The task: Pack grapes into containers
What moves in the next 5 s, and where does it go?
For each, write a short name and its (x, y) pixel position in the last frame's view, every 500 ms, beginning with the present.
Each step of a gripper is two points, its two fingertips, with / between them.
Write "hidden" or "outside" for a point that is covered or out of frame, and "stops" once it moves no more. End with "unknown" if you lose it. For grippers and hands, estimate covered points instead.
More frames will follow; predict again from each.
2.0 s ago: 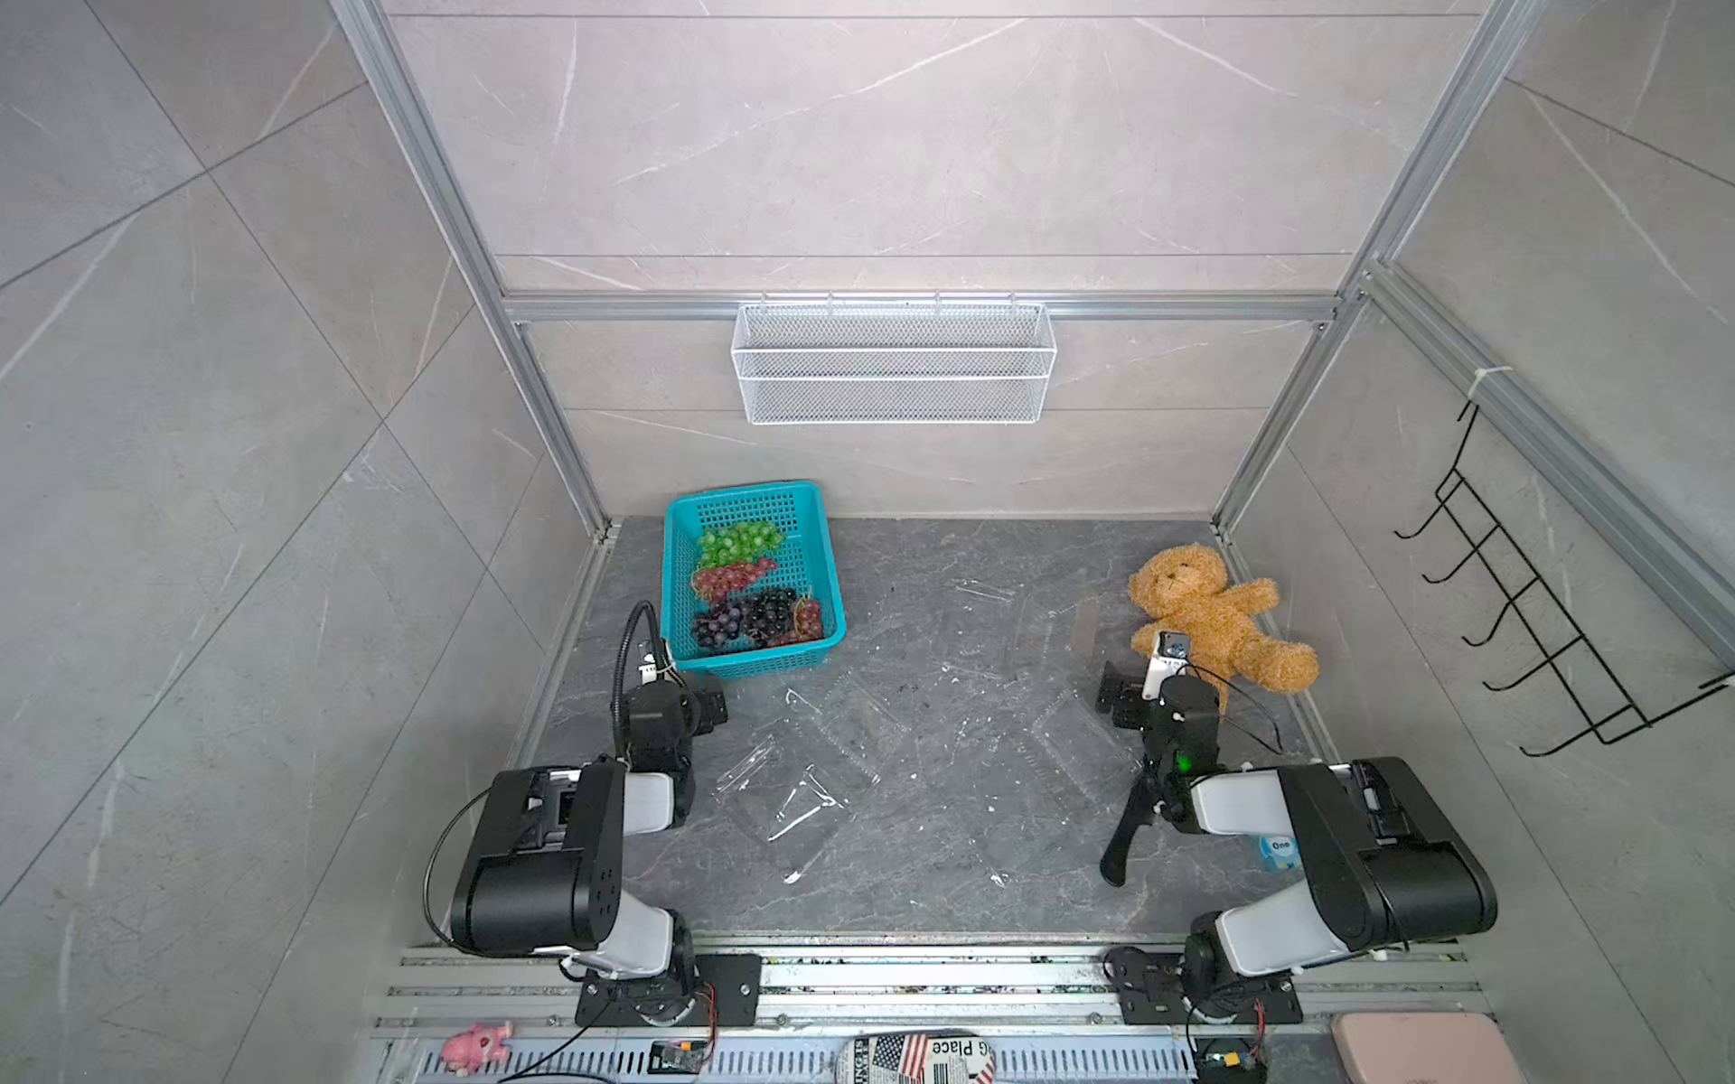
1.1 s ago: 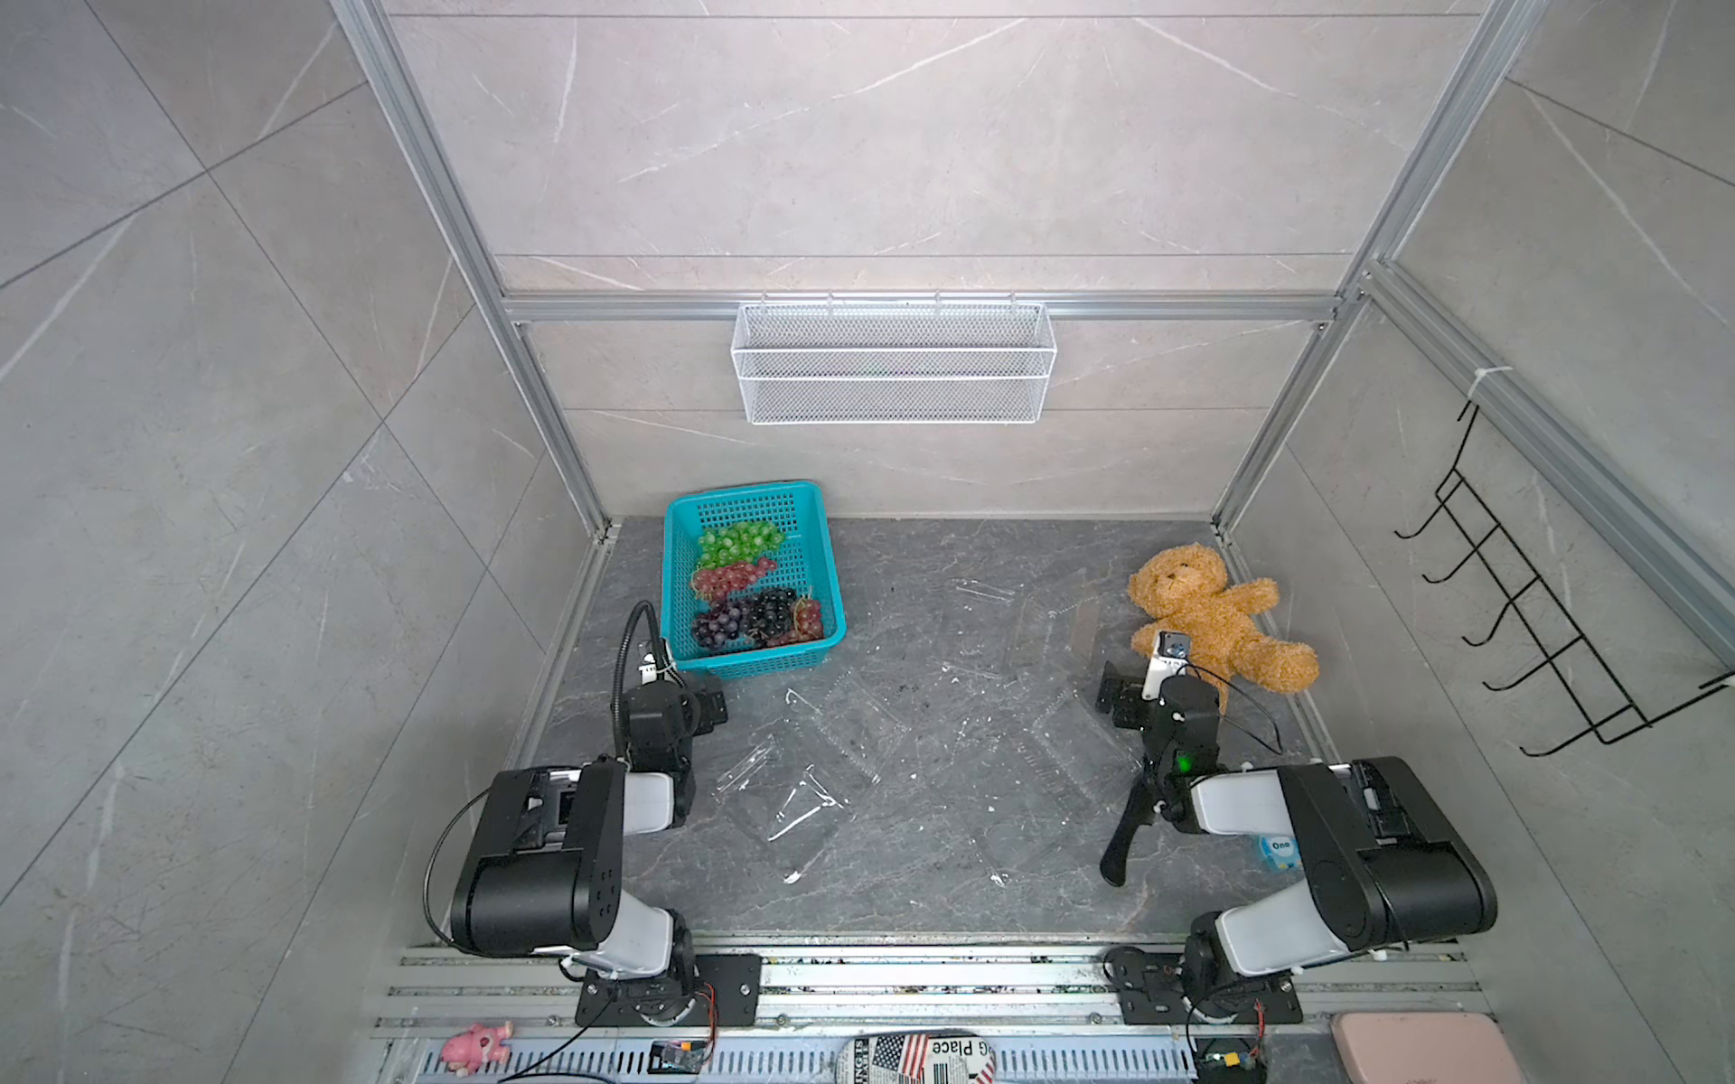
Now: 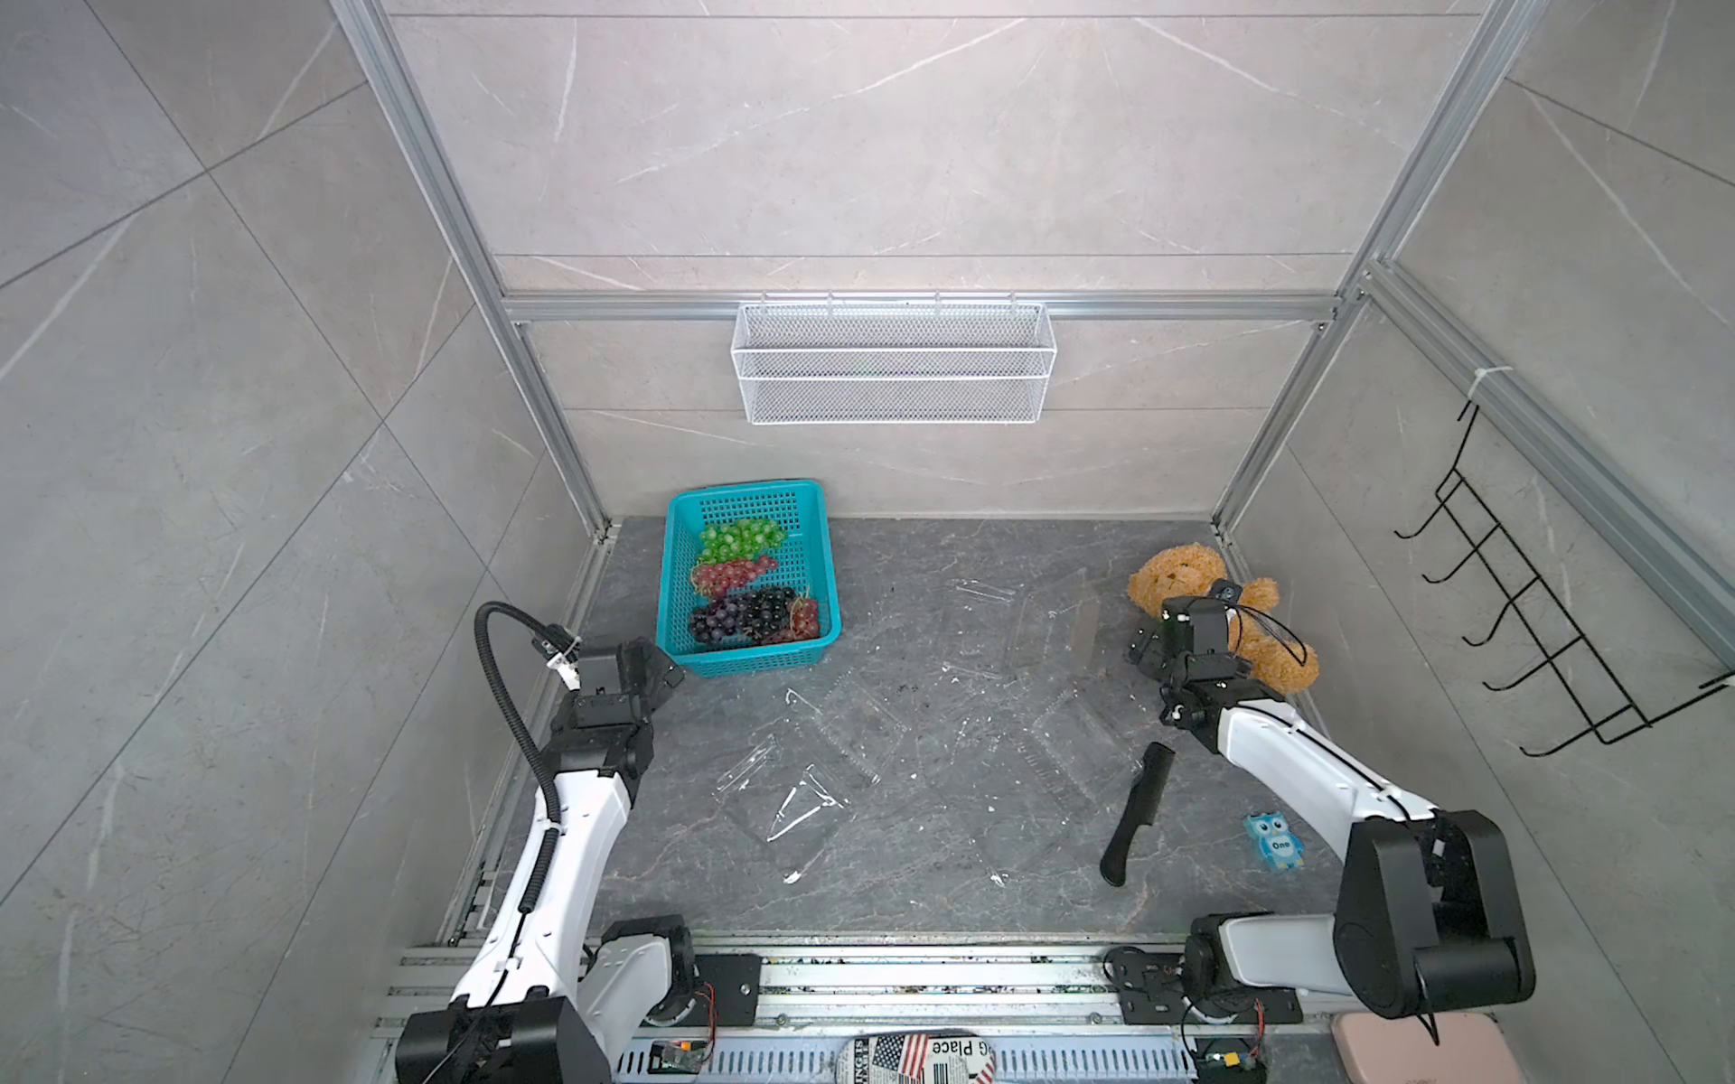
teal plastic basket: (748, 575) (748, 575) (748, 575) (748, 575) (748, 575) (748, 575) (735, 574) (708, 572) stops
red grape bunch: (800, 621) (800, 621) (800, 621) (800, 621) (800, 621) (800, 621) (781, 623) (743, 629) (743, 629) hidden hidden
black grape bunch: (764, 612) (764, 612) (764, 612) (764, 612) (764, 612) (764, 612) (748, 613) (716, 615) (716, 615) (716, 615) hidden
purple grape bunch: (716, 623) (716, 623) (716, 623) (716, 623) (716, 623) (716, 623) (701, 620) (672, 612) (672, 612) hidden (672, 612)
robot's left gripper: (590, 710)/(647, 658) (664, 716)/(711, 663) (706, 683)/(752, 634) (675, 693)/(709, 635) (664, 698)/(690, 638) (675, 696)/(701, 637) (676, 702)/(703, 643) (662, 705)/(688, 645) (699, 687)/(735, 634) (736, 673)/(782, 629) (767, 673)/(820, 636)
robot's right gripper: (1150, 632)/(1218, 663) (1074, 617)/(1139, 632) (915, 592)/(975, 594) (776, 596)/(832, 594) (759, 615)/(817, 609) (791, 600)/(850, 594) (763, 608)/(819, 604) (726, 620)/(783, 613) (753, 611)/(811, 599) (797, 595)/(857, 575) (859, 541)/(922, 521)

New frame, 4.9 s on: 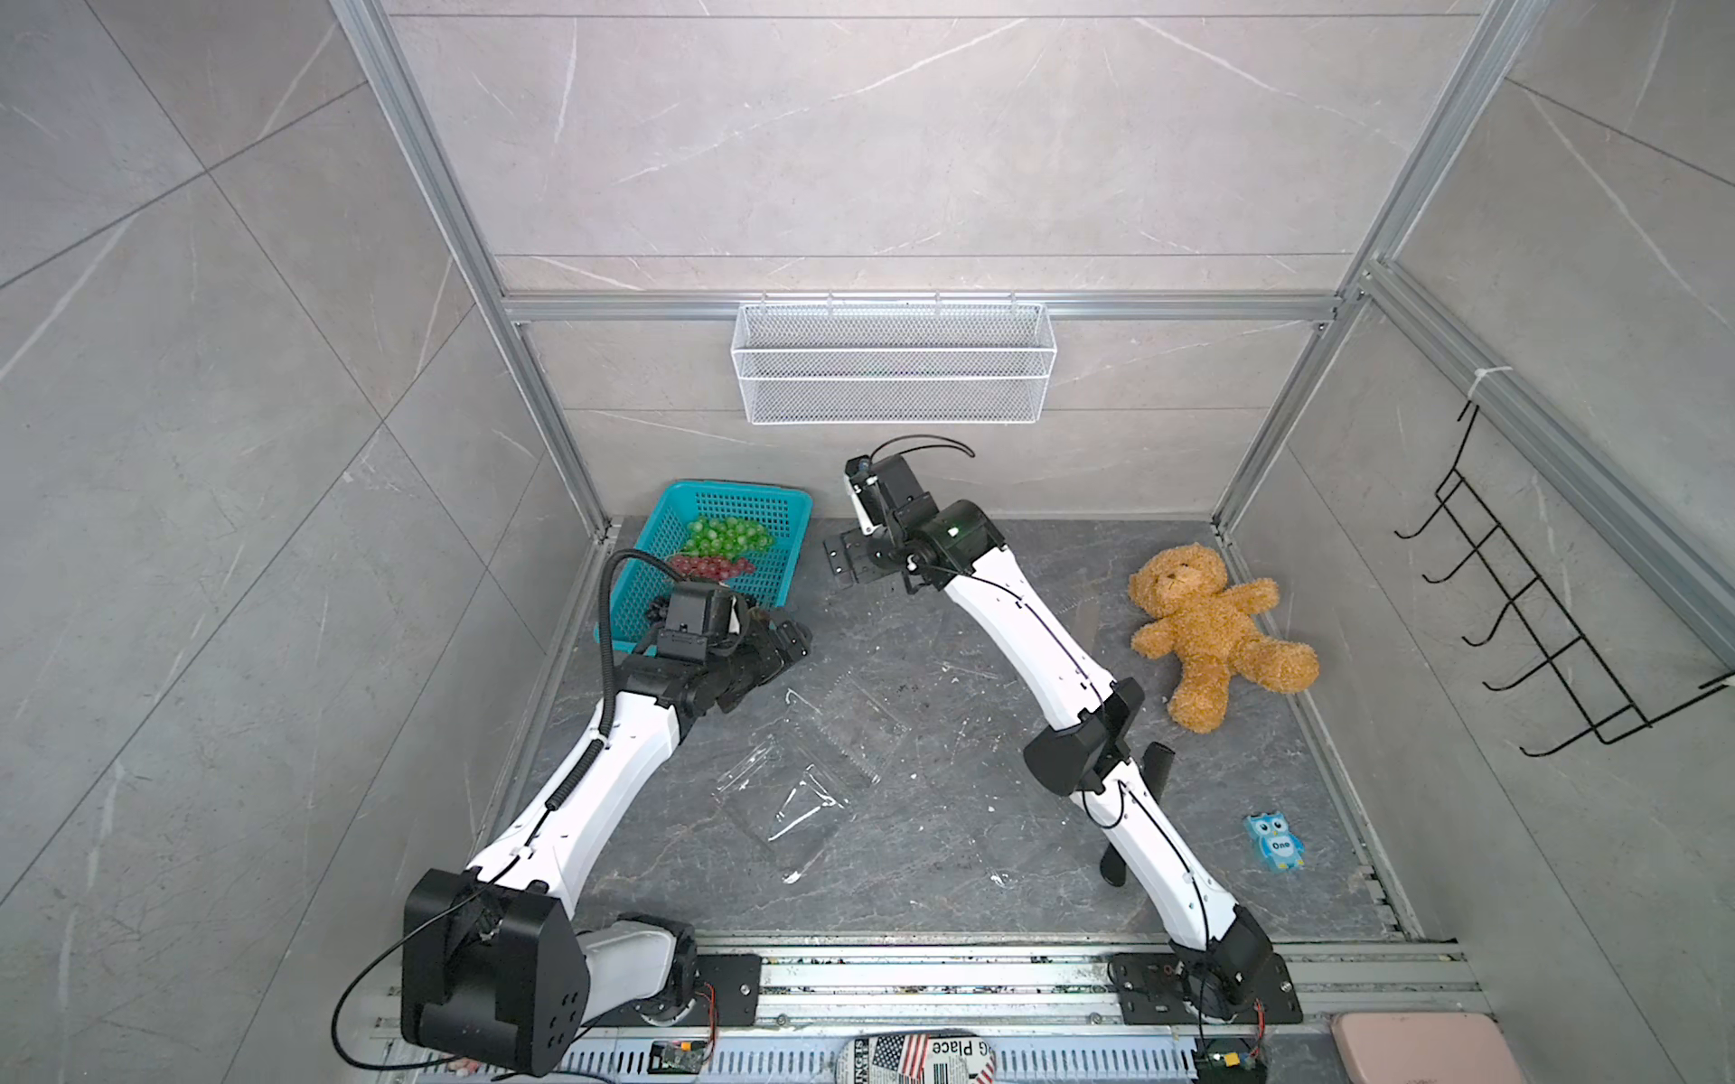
clear clamshell container: (811, 770) (811, 770) (811, 770) (824, 709) (855, 674) (848, 683) stops
robot's left gripper: (758, 674)/(809, 635) (808, 679)/(864, 648) (830, 694)/(881, 659) (862, 642)/(912, 609) (913, 612)/(962, 584) (889, 648)/(942, 619) (845, 681)/(895, 646) (824, 686)/(867, 643) (806, 696)/(847, 650) stops
robot's right gripper: (836, 557)/(898, 534) (943, 489)/(1011, 475) (982, 561)/(1048, 547) (987, 622)/(1052, 615) (1031, 598)/(1095, 603) (1057, 619)/(1094, 625) (1090, 595)/(1110, 601) (1017, 581)/(1078, 588) (912, 596)/(963, 589) (886, 616)/(914, 609) (956, 624)/(965, 624)

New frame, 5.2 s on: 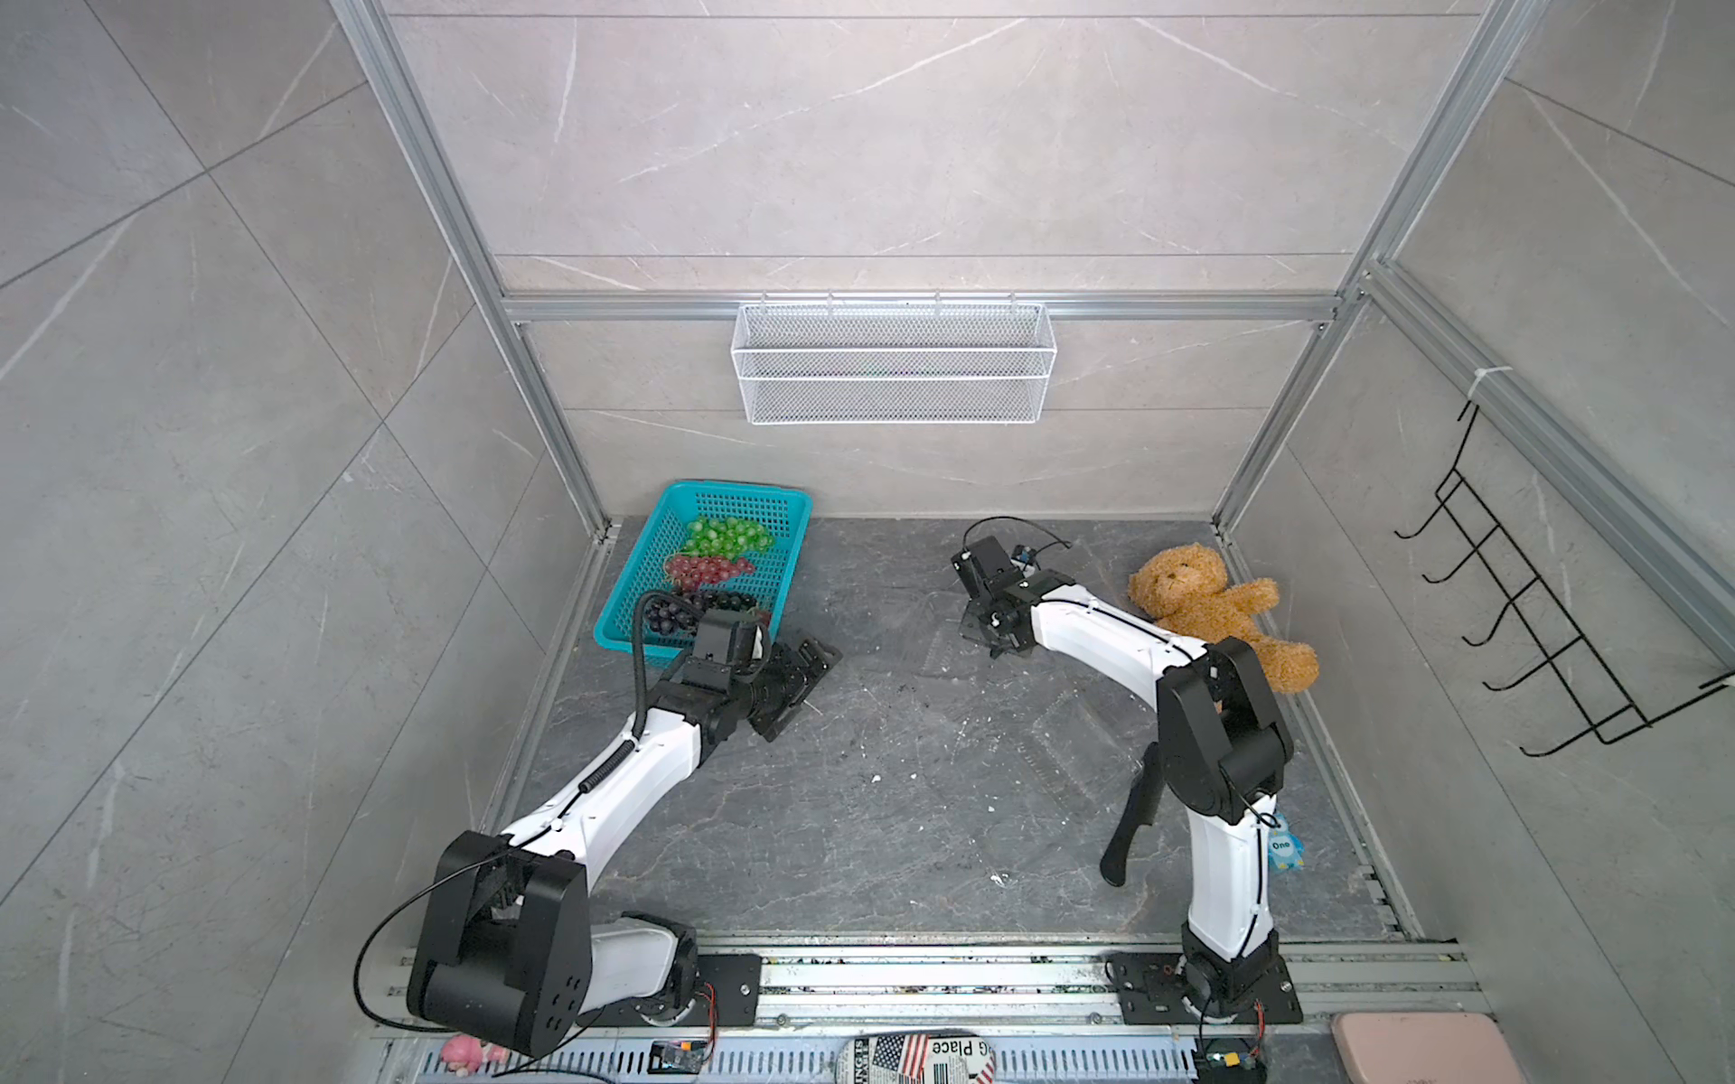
clear clamshell container: (987, 626) (985, 626) (973, 624) (951, 621) (925, 623) (895, 626) stops
robot's left gripper: (801, 704)/(839, 656) (808, 708)/(845, 660) (810, 708)/(847, 660) (812, 713)/(849, 665) (816, 715)/(854, 667) (822, 696)/(859, 649) (812, 677)/(857, 636) (741, 634)/(801, 604) (725, 612)/(773, 594) (725, 619)/(757, 607) (735, 623)/(755, 617)
robot's right gripper: (990, 629)/(997, 632) (957, 639)/(983, 660) (945, 558)/(1005, 567) (935, 600)/(961, 592) (952, 643)/(972, 637) (963, 664)/(974, 664) (948, 664)/(959, 665) (930, 638)/(959, 640) (908, 599)/(967, 599) (895, 583)/(954, 580) (889, 588)/(948, 585)

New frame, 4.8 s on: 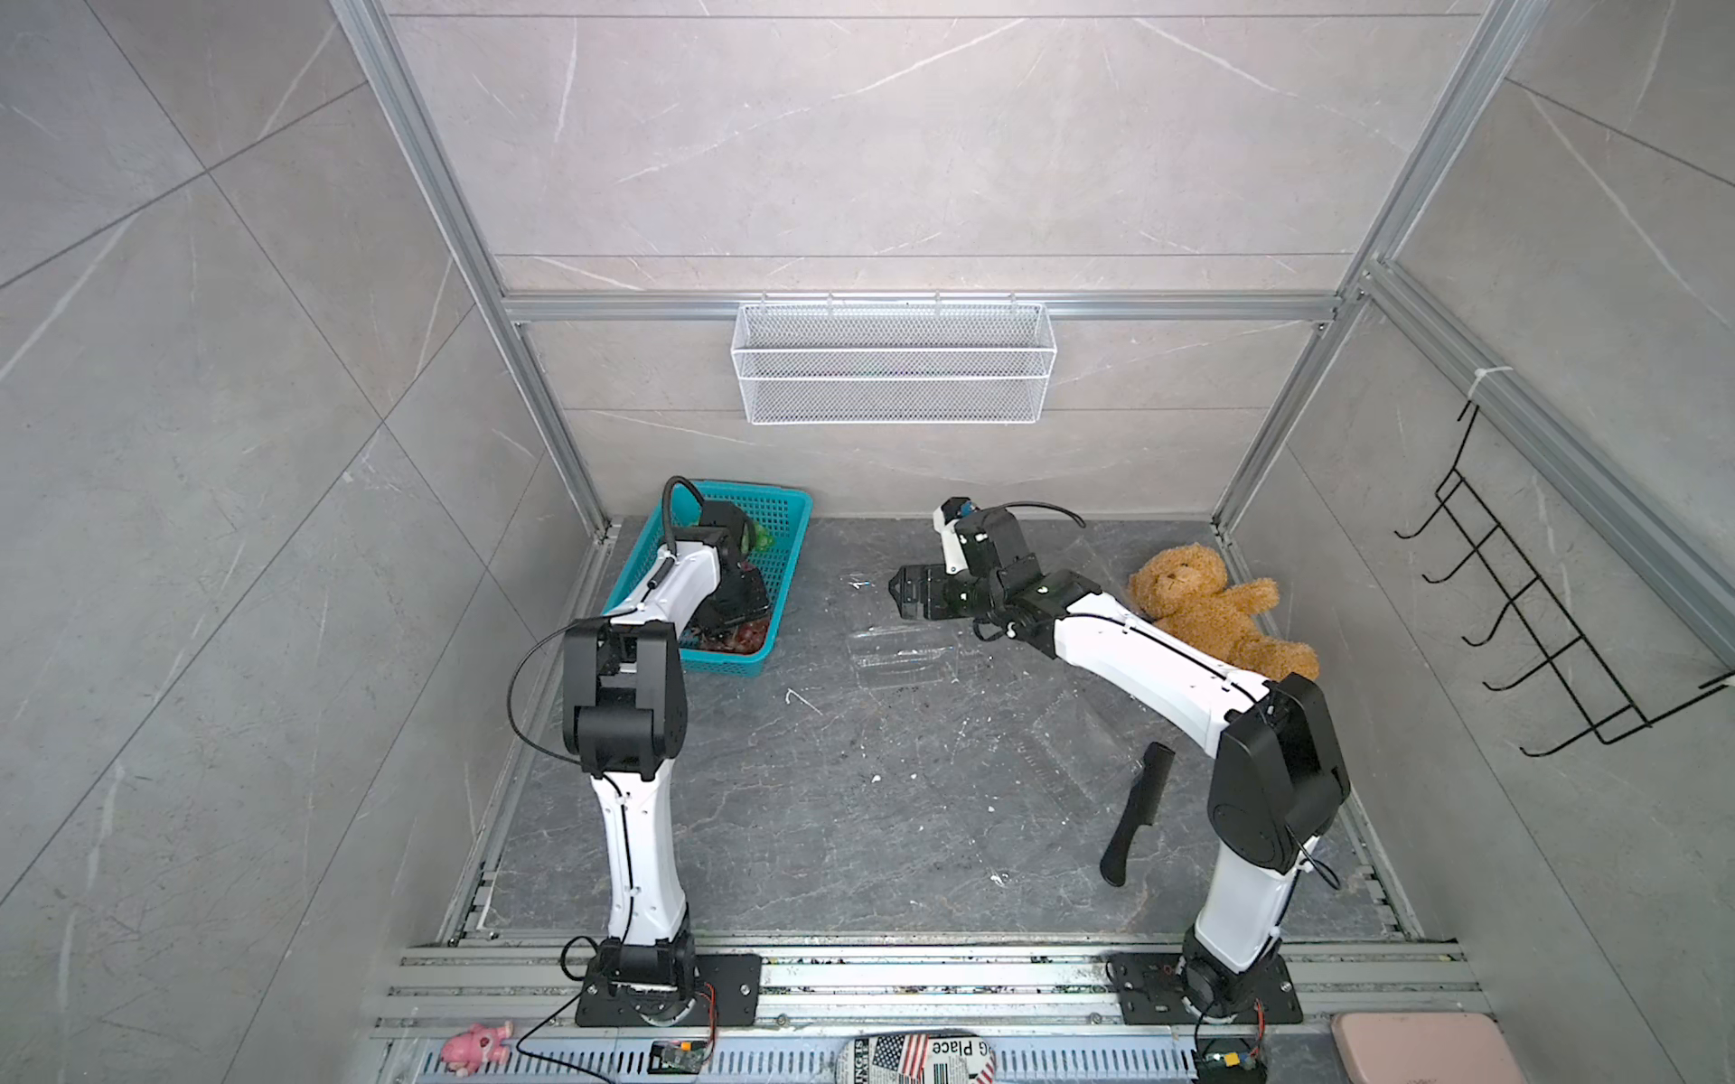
red grape bunch: (743, 631) (744, 629) (745, 626) (744, 585) (772, 570) (844, 584) (877, 628) (910, 659) (892, 672) stops
robot's left gripper: (732, 625)/(757, 617) (741, 614)/(747, 612) (742, 605)/(743, 604) (721, 538)/(723, 537) (771, 520)/(773, 519) (854, 546)/(855, 545) (889, 589)/(890, 588) (897, 641)/(899, 641) (882, 642)/(884, 641) (877, 643)/(878, 643) (906, 653)/(907, 653)
robot's right gripper: (891, 587)/(949, 583) (888, 591)/(946, 587) (887, 591)/(946, 588) (891, 598)/(949, 598) (908, 606)/(969, 609) (936, 630)/(990, 638) (946, 665)/(988, 672) (951, 682)/(975, 687) stops

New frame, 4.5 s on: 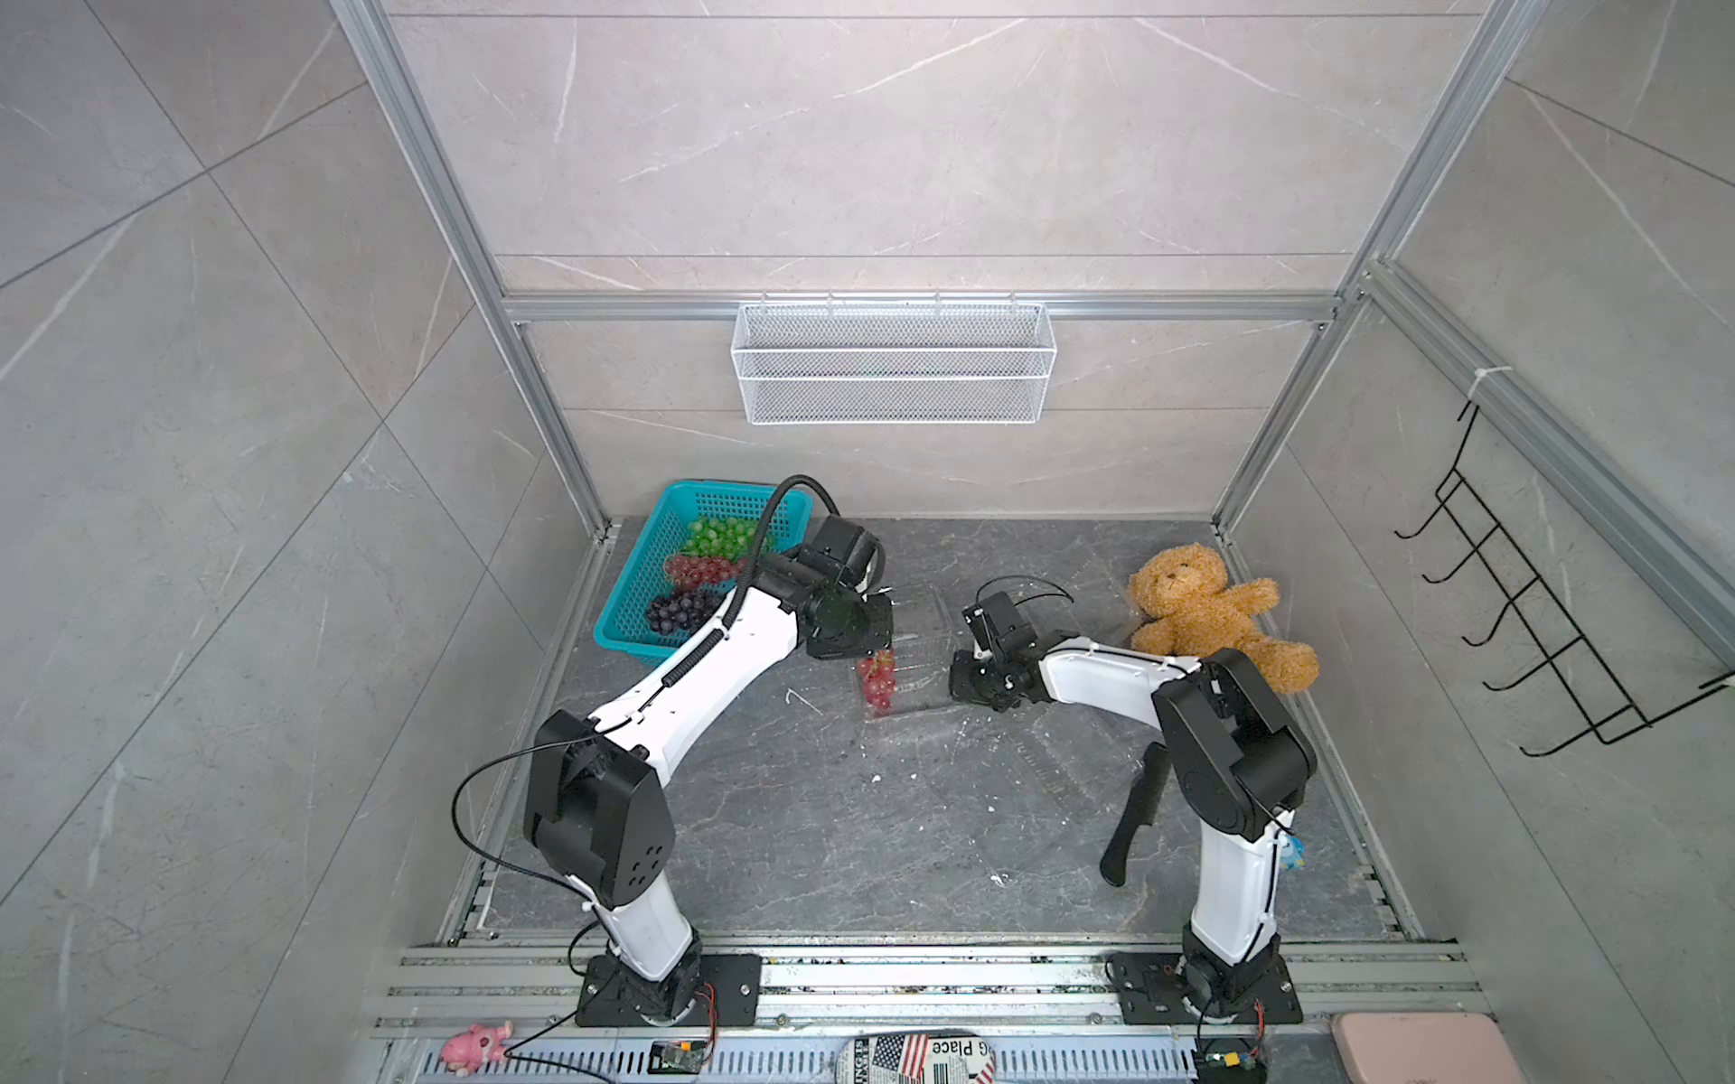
robot's left gripper: (876, 643)/(877, 643) (903, 655)/(905, 655) (919, 659)/(923, 658) (895, 662)/(934, 654) (846, 636)/(909, 618) (761, 630)/(821, 601) (753, 642)/(811, 611) (755, 644)/(812, 611) (691, 603)/(753, 574) (692, 606)/(740, 587) (707, 614)/(743, 602)
robot's right gripper: (950, 685)/(971, 689) (949, 685)/(970, 689) (947, 684)/(971, 689) (948, 677)/(976, 682) (958, 673)/(973, 675) (947, 645)/(956, 647) (939, 634)/(949, 636) (930, 628)/(959, 631) (902, 613)/(961, 615) (849, 616)/(906, 609) (817, 618)/(873, 609)

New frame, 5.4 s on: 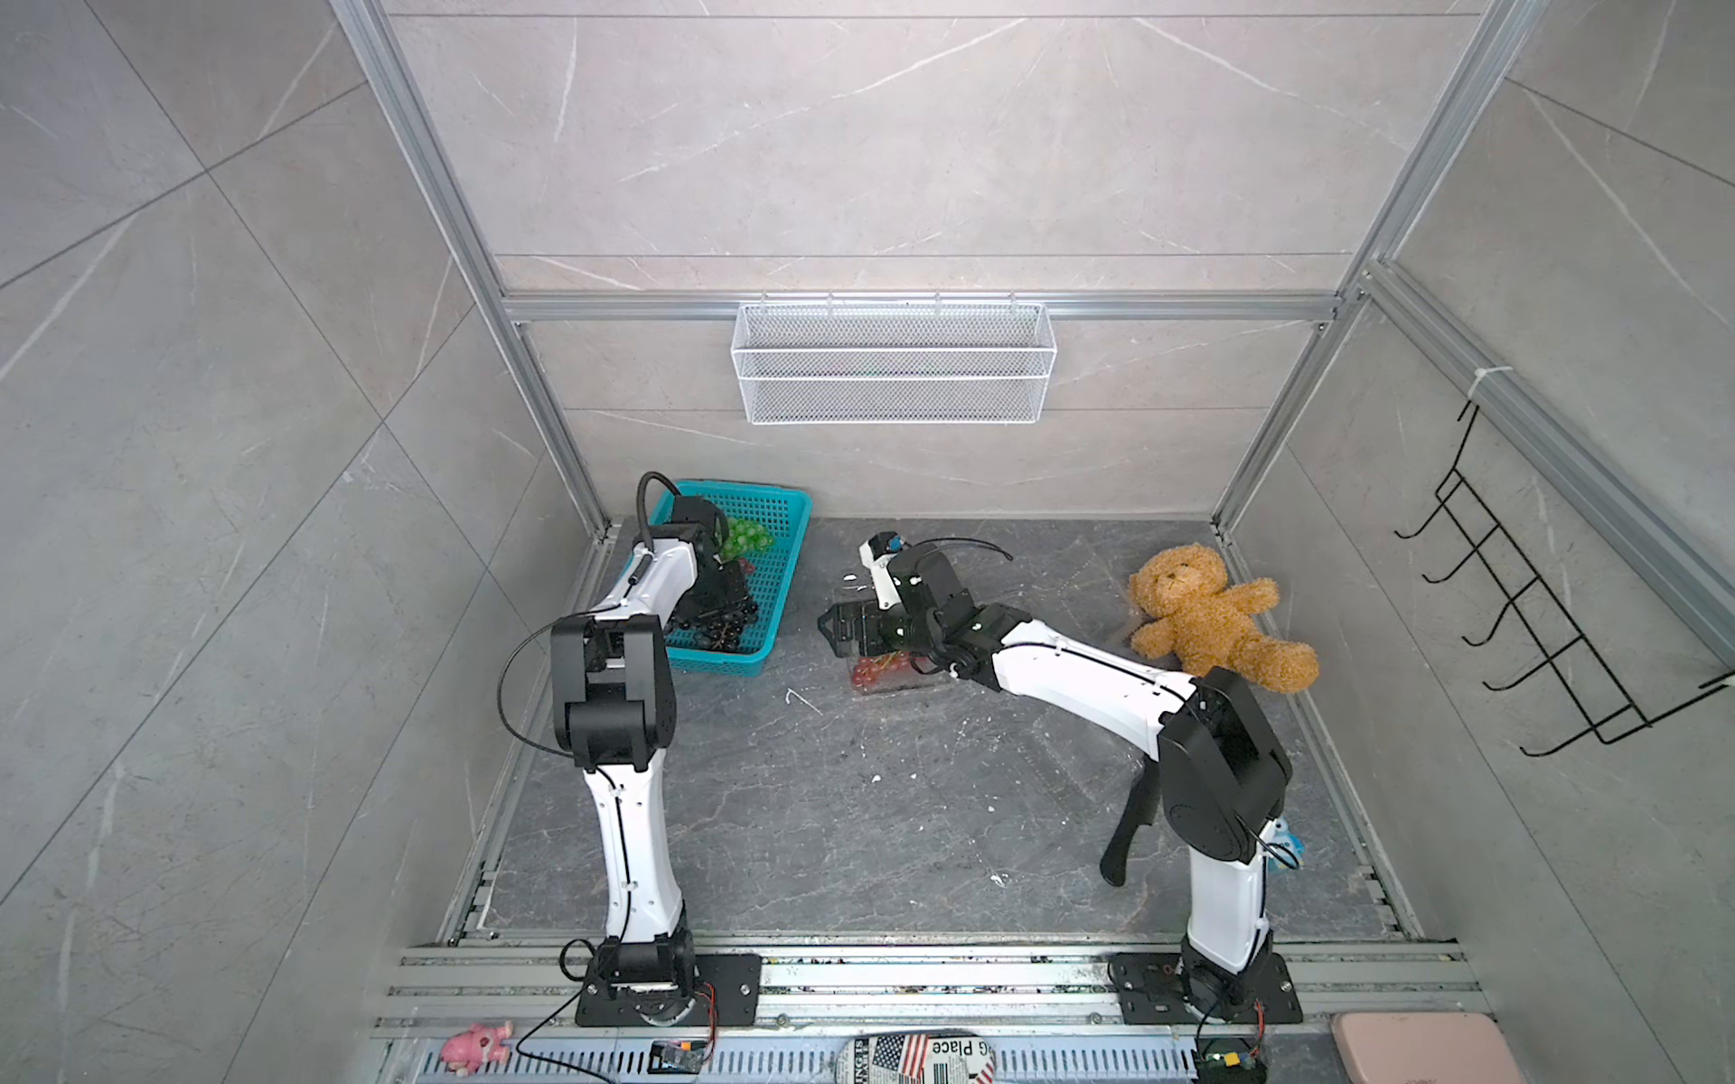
black grape bunch: (724, 618) (727, 615) (718, 588) (788, 588) (871, 620) (916, 647) (914, 663) stops
robot's left gripper: (721, 613)/(734, 609) (725, 606)/(729, 605) (721, 563)/(724, 562) (788, 555)/(791, 554) (899, 591)/(902, 590) (935, 616)/(937, 616) (931, 642)/(933, 643) (913, 654)/(930, 656) (880, 638)/(935, 645) (827, 619)/(886, 611) (822, 639)/(878, 623)
robot's right gripper: (820, 624)/(876, 614) (825, 633)/(882, 623) (834, 629)/(892, 621) (891, 618)/(951, 616) (955, 641)/(1014, 646) (962, 639)/(1020, 646) (957, 639)/(1013, 646) (956, 646)/(1012, 653) (953, 645)/(1008, 653) (943, 661)/(980, 667) (943, 663)/(969, 667)

